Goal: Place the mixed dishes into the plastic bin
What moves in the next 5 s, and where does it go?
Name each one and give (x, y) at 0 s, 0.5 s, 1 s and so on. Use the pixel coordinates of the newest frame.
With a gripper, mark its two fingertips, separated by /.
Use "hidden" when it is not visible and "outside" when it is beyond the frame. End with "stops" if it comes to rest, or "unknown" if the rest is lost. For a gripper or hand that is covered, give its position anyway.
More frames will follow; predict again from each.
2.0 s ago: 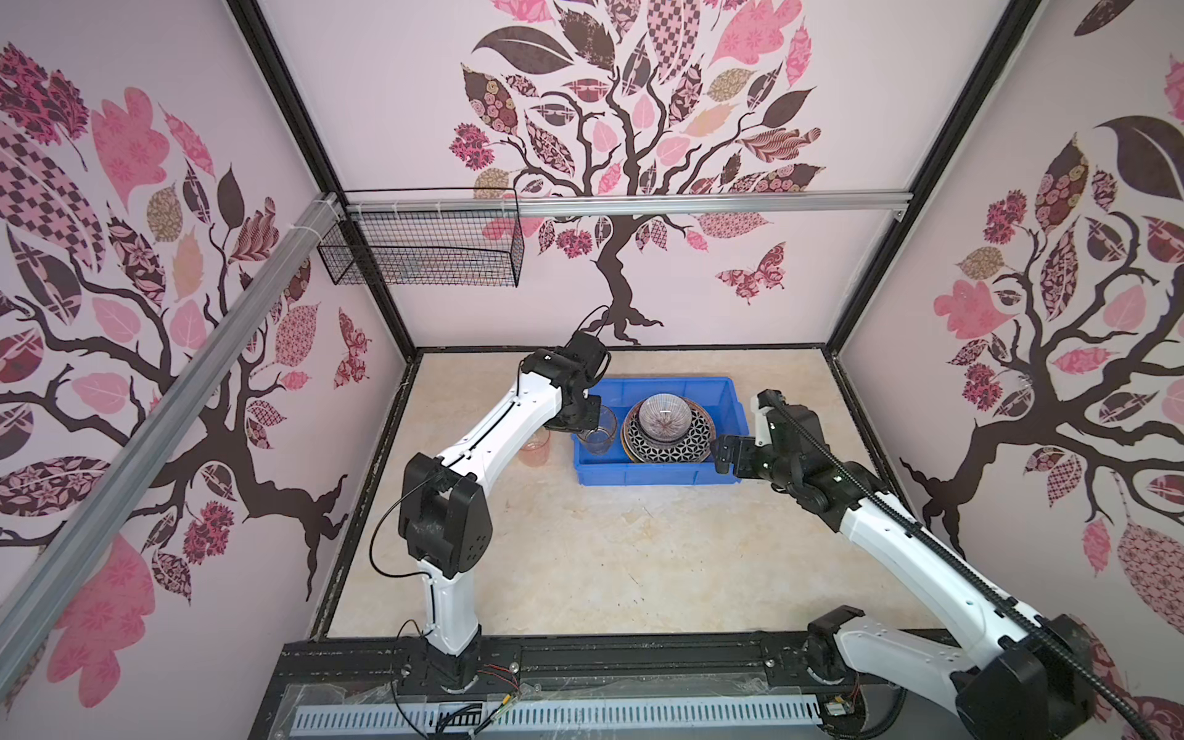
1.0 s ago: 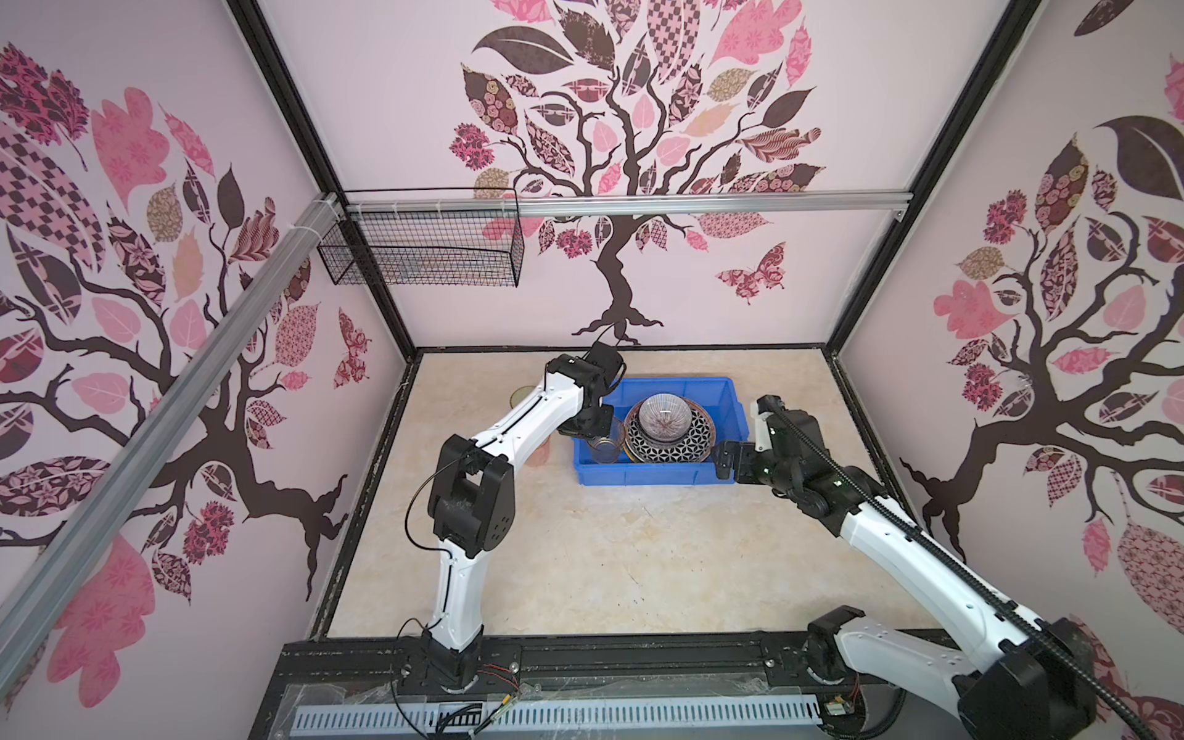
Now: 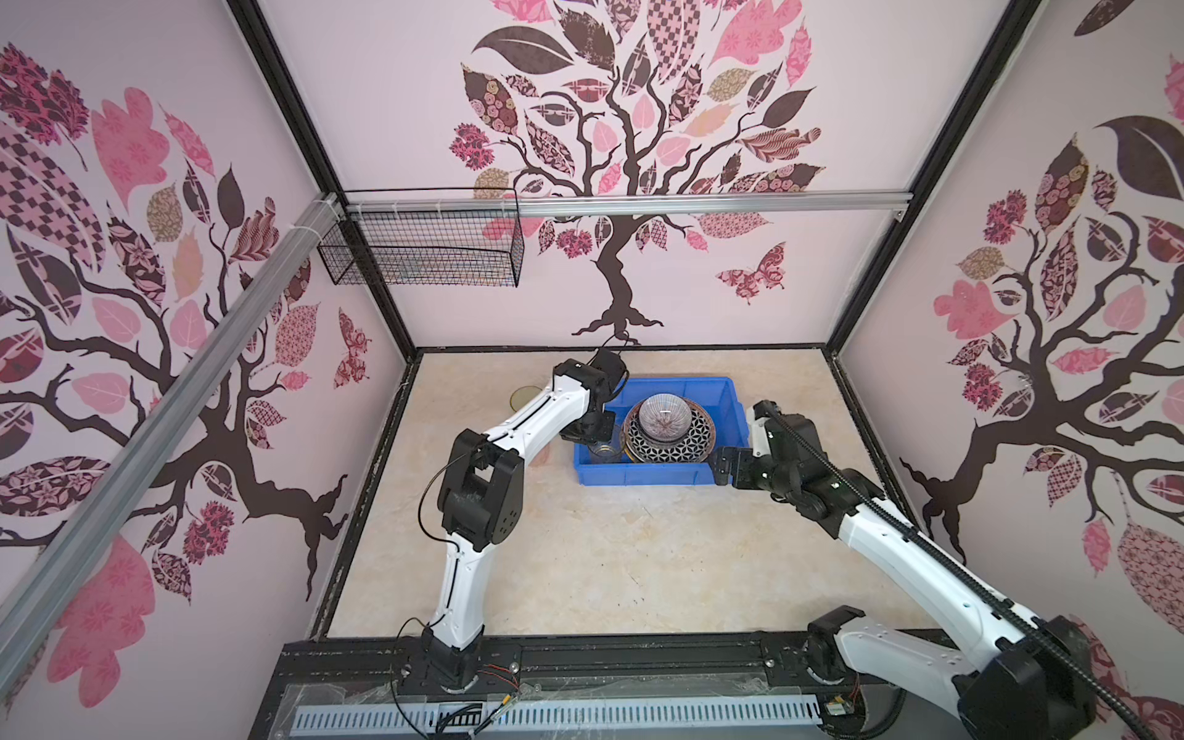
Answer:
robot's left gripper: (587, 441)/(588, 441) (586, 442)/(588, 442) (584, 441)/(590, 441) (580, 432)/(587, 433) (570, 440)/(578, 441) (541, 442)/(550, 441) (523, 448)/(532, 446) (495, 449)/(504, 446) (477, 446)/(487, 441) (472, 446)/(483, 440) (495, 443)/(507, 437)
robot's right gripper: (709, 458)/(752, 460) (707, 460)/(750, 462) (707, 460)/(749, 463) (703, 460)/(744, 464) (700, 461)/(741, 466) (698, 464)/(737, 470) (692, 464)/(730, 471) (683, 457)/(719, 465) (664, 442)/(702, 448) (668, 444)/(708, 450) (675, 443)/(717, 446)

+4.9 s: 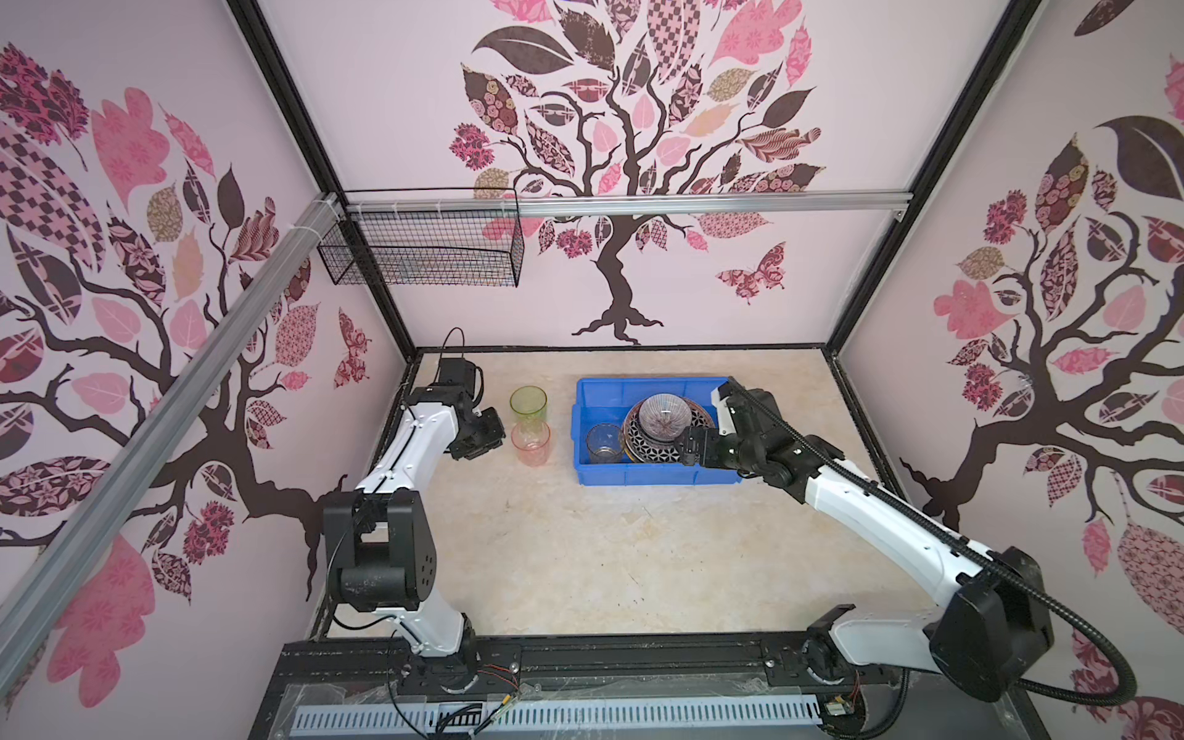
pink translucent cup: (533, 446) (533, 446) (533, 446) (533, 446) (533, 447) (536, 439) (551, 424) (568, 414) (586, 409) (598, 414) (602, 424)
robot's left gripper: (488, 447)/(500, 442) (503, 445)/(515, 441) (508, 440)/(519, 436) (509, 445)/(518, 443) (514, 448)/(515, 448) (512, 438)/(513, 437) (531, 423)/(532, 423) (545, 413)/(546, 413) (564, 406)/(565, 406) (574, 410)/(575, 410) (580, 416)/(581, 417)
robot's right gripper: (675, 442)/(716, 446) (676, 446)/(717, 448) (675, 451)/(716, 453) (673, 449)/(713, 451) (671, 450)/(711, 452) (672, 453)/(712, 454) (681, 455)/(722, 456) (693, 459)/(736, 461) (700, 463)/(744, 465) stops

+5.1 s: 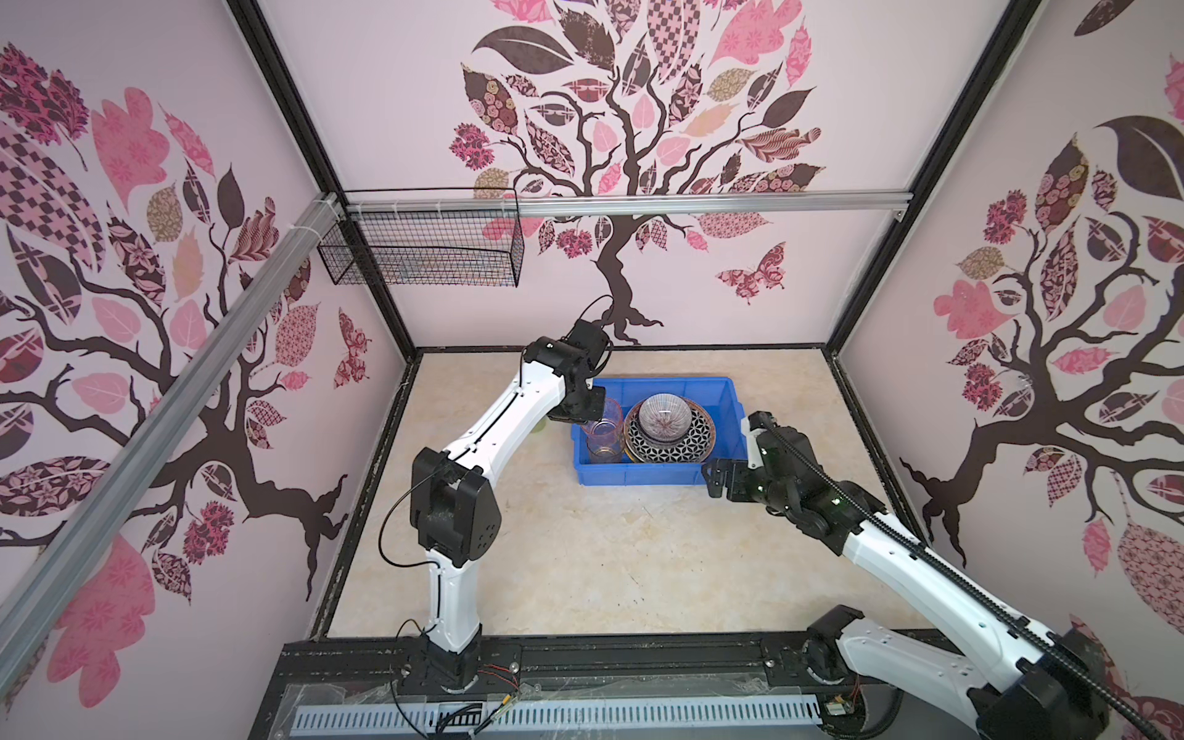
robot's left gripper: (581, 418)/(582, 418) (582, 421)/(583, 421) (580, 432)/(581, 432) (579, 438)/(580, 438) (580, 438)/(582, 438) (578, 436)/(585, 437) (566, 423)/(576, 424) (521, 411)/(532, 409) (499, 410)/(511, 407) stops

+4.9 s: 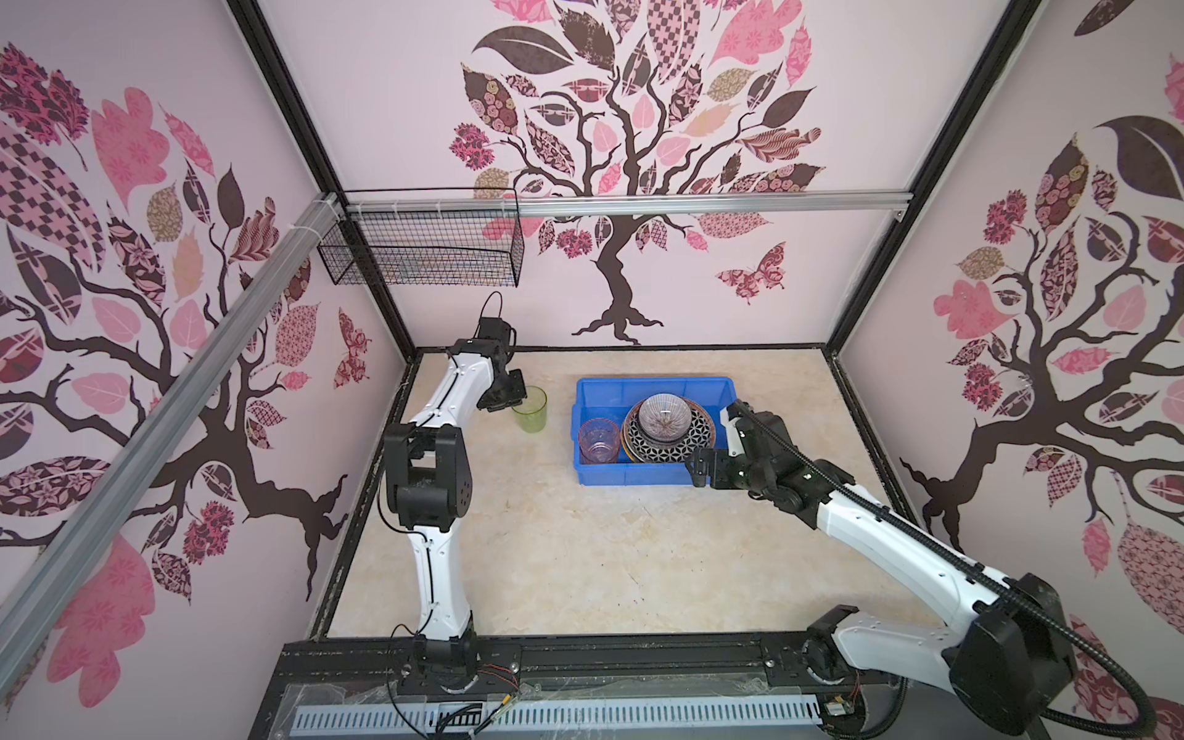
green translucent cup: (529, 409) (529, 409) (529, 409) (529, 410) (528, 412) (524, 410) (523, 407) (526, 408) (529, 409) (533, 411) (555, 418)
robot's left gripper: (502, 405)/(514, 402) (505, 408)/(516, 405) (508, 409)/(513, 407) (509, 410)/(511, 410) (508, 412)/(509, 412) (502, 411)/(503, 411) (505, 407)/(506, 407) (504, 411)/(506, 411) (507, 411)/(508, 410) (510, 412)/(511, 412) (535, 418)/(537, 418)

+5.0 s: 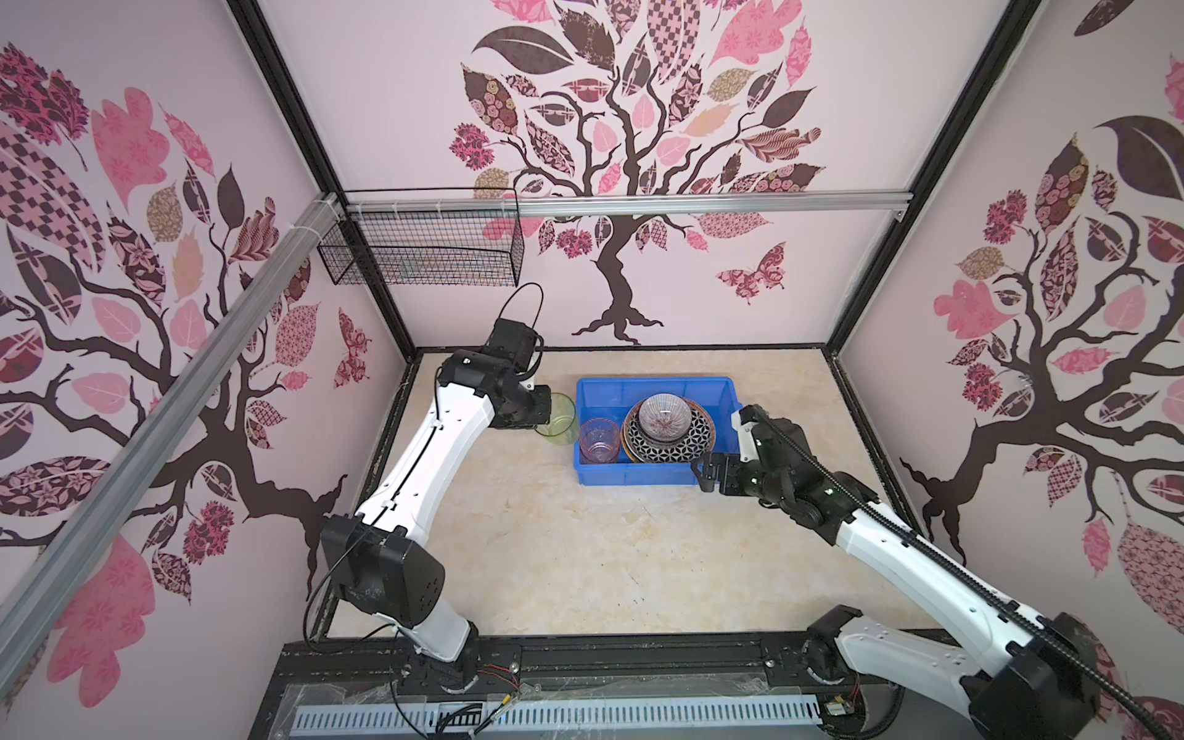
green translucent cup: (555, 418) (578, 422) (591, 422) (593, 424) (597, 427) stops
robot's left gripper: (535, 418)/(537, 418) (561, 418)/(563, 418) (570, 415)/(571, 415) (576, 416)/(577, 416) (575, 419)/(576, 419) (575, 422)/(576, 422) (577, 427)/(579, 427) (575, 426)/(582, 427) (563, 413)/(573, 414) (530, 399)/(540, 399) (482, 404)/(492, 401)
robot's right gripper: (692, 464)/(734, 466) (695, 460)/(738, 463) (704, 454)/(750, 455) (712, 450)/(759, 448) (711, 447)/(758, 445) (710, 447)/(758, 445) (710, 447)/(757, 445) (708, 444)/(755, 442) (708, 441)/(756, 439) (709, 432)/(758, 430) (732, 410)/(781, 416)

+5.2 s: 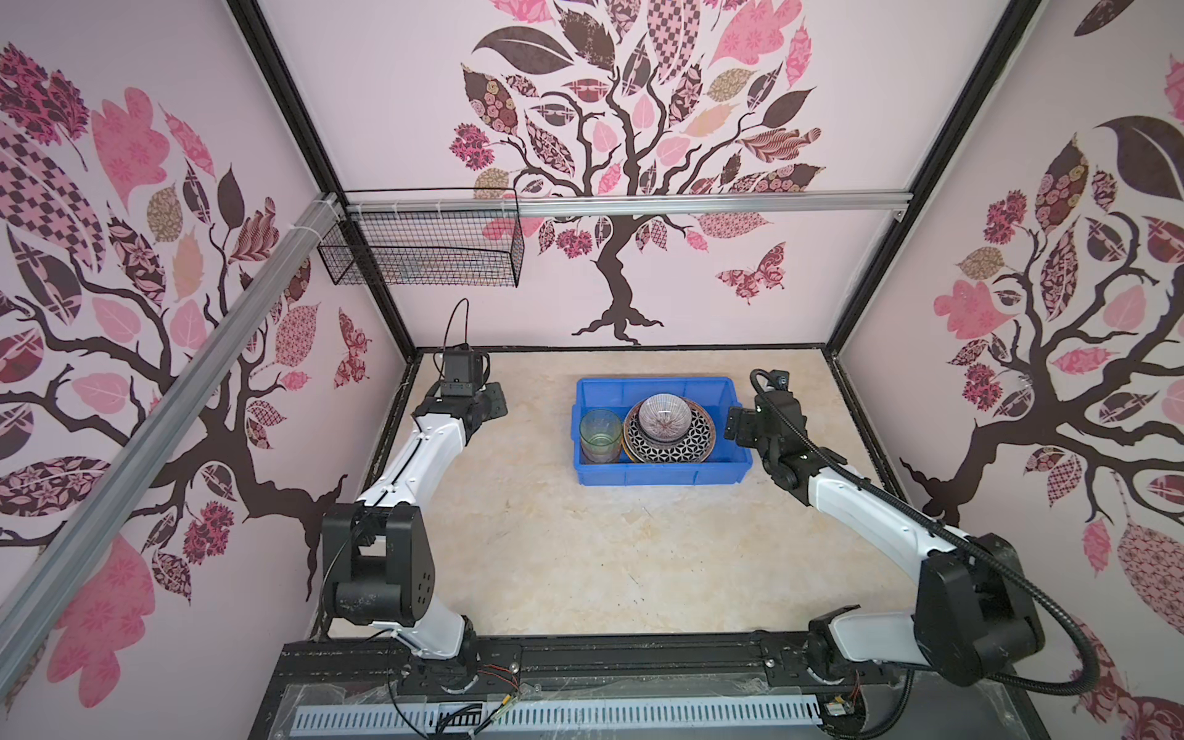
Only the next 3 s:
robot's left gripper: (482, 401)/(493, 398) (481, 414)/(493, 413) (470, 426)/(482, 425) (470, 440)/(482, 439) (456, 447)/(488, 442) stops
robot's right gripper: (735, 410)/(782, 416) (770, 416)/(815, 428) (774, 434)/(818, 447) (764, 440)/(808, 449) stops

